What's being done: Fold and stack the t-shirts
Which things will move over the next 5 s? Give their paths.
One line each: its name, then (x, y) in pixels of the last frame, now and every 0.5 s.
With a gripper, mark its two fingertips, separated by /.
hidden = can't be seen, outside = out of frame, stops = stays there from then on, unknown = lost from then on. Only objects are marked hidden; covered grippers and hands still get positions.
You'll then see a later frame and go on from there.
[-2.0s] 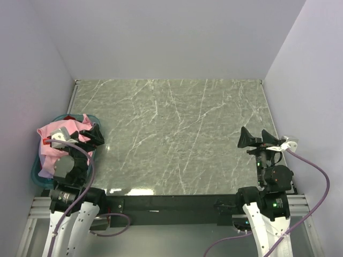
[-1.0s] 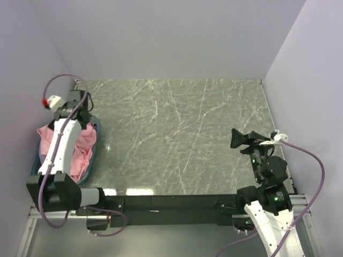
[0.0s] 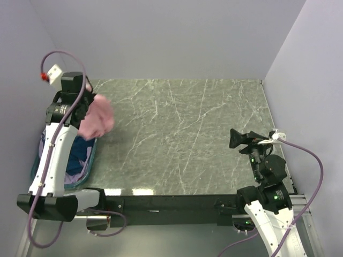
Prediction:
pink t-shirt: (93, 115) (131, 130) (170, 144) (173, 145) (173, 146) (174, 139) (172, 138) (173, 137) (174, 128) (181, 111) (156, 129)
robot's left gripper: (87, 95)/(87, 95) (135, 83)/(143, 78) (133, 122)/(148, 116) (134, 142)/(149, 137) (139, 146)/(149, 143) (138, 145)/(138, 145) (135, 140)/(135, 140) (134, 140)/(134, 140) (152, 108)/(152, 108) (169, 70)/(169, 70) (123, 104)/(123, 104)
robot's right gripper: (232, 128)/(249, 131) (225, 124)/(242, 126) (198, 138)/(213, 137) (183, 150)/(199, 147) (166, 156)/(181, 150) (197, 140)/(197, 140) (202, 116)/(214, 117) (180, 156)/(193, 150) (187, 140)/(202, 137) (196, 137)/(212, 136) (182, 152)/(196, 146)

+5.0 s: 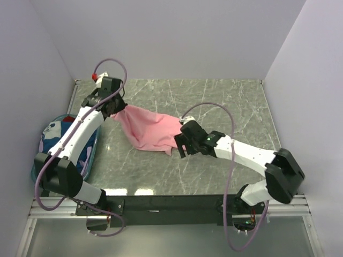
pink t-shirt: (154, 130) (151, 132) (161, 123) (160, 125) (158, 126) (158, 126) (166, 123) (167, 130) (168, 129) (171, 123) (172, 123)
robot's left gripper: (122, 107)/(122, 107) (113, 117)/(113, 117) (115, 121)/(115, 121) (116, 125)/(116, 125) (113, 125)/(113, 125) (110, 125)/(110, 125) (118, 134)/(122, 132) (116, 150)/(127, 143) (121, 146)/(126, 144) (123, 112)/(127, 110) (119, 129)/(133, 122)
robot's right gripper: (182, 152)/(196, 146) (185, 144)/(188, 142) (191, 80)/(202, 80) (185, 139)/(195, 138) (178, 145)/(187, 145) (182, 148)/(185, 147) (211, 134)/(211, 134) (217, 139)/(217, 139) (218, 144)/(218, 144) (224, 143)/(224, 143) (221, 142)/(221, 142)

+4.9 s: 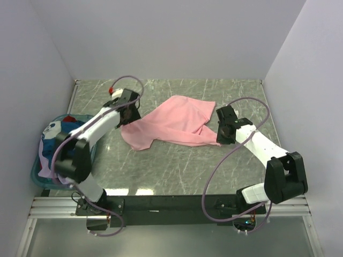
robot's left gripper: (121, 125)/(134, 119) (126, 146)/(135, 140) (129, 141)/(130, 141) (117, 137)/(131, 133) (116, 145)/(127, 139) (115, 143)/(124, 134) (124, 137)/(127, 134) (115, 117)/(115, 117) (105, 119)/(105, 119) (120, 117)/(121, 116) (121, 117)/(130, 110)
robot's right gripper: (222, 143)/(222, 143) (219, 142)/(219, 142) (219, 142)/(219, 142) (220, 140)/(220, 140) (219, 140)/(219, 140) (218, 142)/(218, 142) (218, 142)/(218, 142) (231, 132)/(231, 132) (235, 124)/(235, 124) (229, 126)/(229, 126) (226, 120)/(226, 120)

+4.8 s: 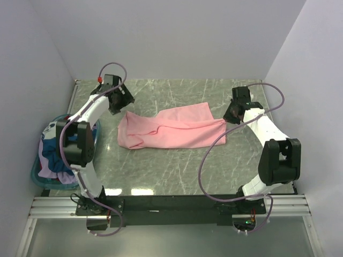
robot's left gripper: (121, 111)/(133, 102) (125, 134)/(131, 130) (126, 139)/(132, 134) (127, 138)/(133, 133) (129, 133)/(134, 128) (126, 134)/(131, 129) (125, 133)/(130, 127) (126, 135)/(131, 129) (128, 132)/(132, 127) (129, 130)/(132, 127) (125, 130)/(125, 130)
robot's right gripper: (227, 120)/(227, 120) (224, 127)/(224, 127) stops

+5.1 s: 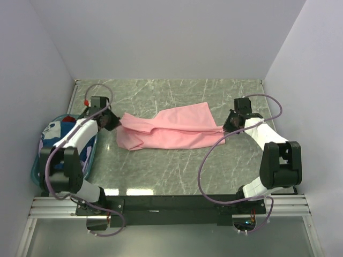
pink t-shirt: (171, 129) (169, 120) (166, 94) (168, 103) (174, 146) (176, 146) (178, 144) (179, 146) (179, 150) (179, 152) (179, 153)
robot's left gripper: (120, 123)/(120, 123) (107, 102)/(107, 102) (88, 57)/(88, 57) (26, 70)/(26, 70) (92, 74)/(92, 74) (130, 102)/(130, 102) (131, 94)/(131, 94) (127, 101)/(127, 101) (126, 120)/(126, 120) (129, 135)/(129, 135) (128, 136)/(128, 136)
robot's right gripper: (225, 130)/(225, 130) (228, 116)/(228, 116) (241, 75)/(241, 75) (284, 90)/(284, 90) (246, 100)/(246, 100) (227, 115)/(227, 115) (228, 105)/(228, 105) (232, 111)/(232, 111) (232, 123)/(232, 123) (233, 129)/(233, 129) (233, 131)/(233, 131)

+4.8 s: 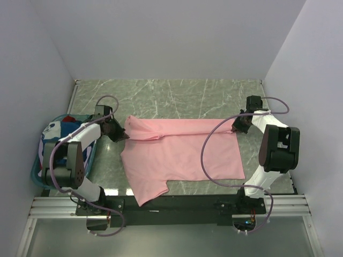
robot's left gripper: (129, 137)/(129, 137) (127, 133)/(127, 133) (129, 145)/(129, 145) (120, 134)/(129, 123) (125, 124)/(133, 117) (127, 121)/(127, 121) (120, 123)/(126, 117) (125, 123)/(134, 116) (128, 146)/(135, 141) (129, 152)/(137, 147) (131, 151)/(137, 147)
robot's right gripper: (232, 131)/(232, 131) (233, 131)/(233, 131) (233, 135)/(233, 135) (233, 122)/(240, 127) (226, 119)/(231, 123) (228, 122)/(232, 126) (229, 120)/(233, 124) (211, 116)/(215, 119) (165, 137)/(168, 138) (158, 141)/(162, 143) (159, 141)/(162, 143)

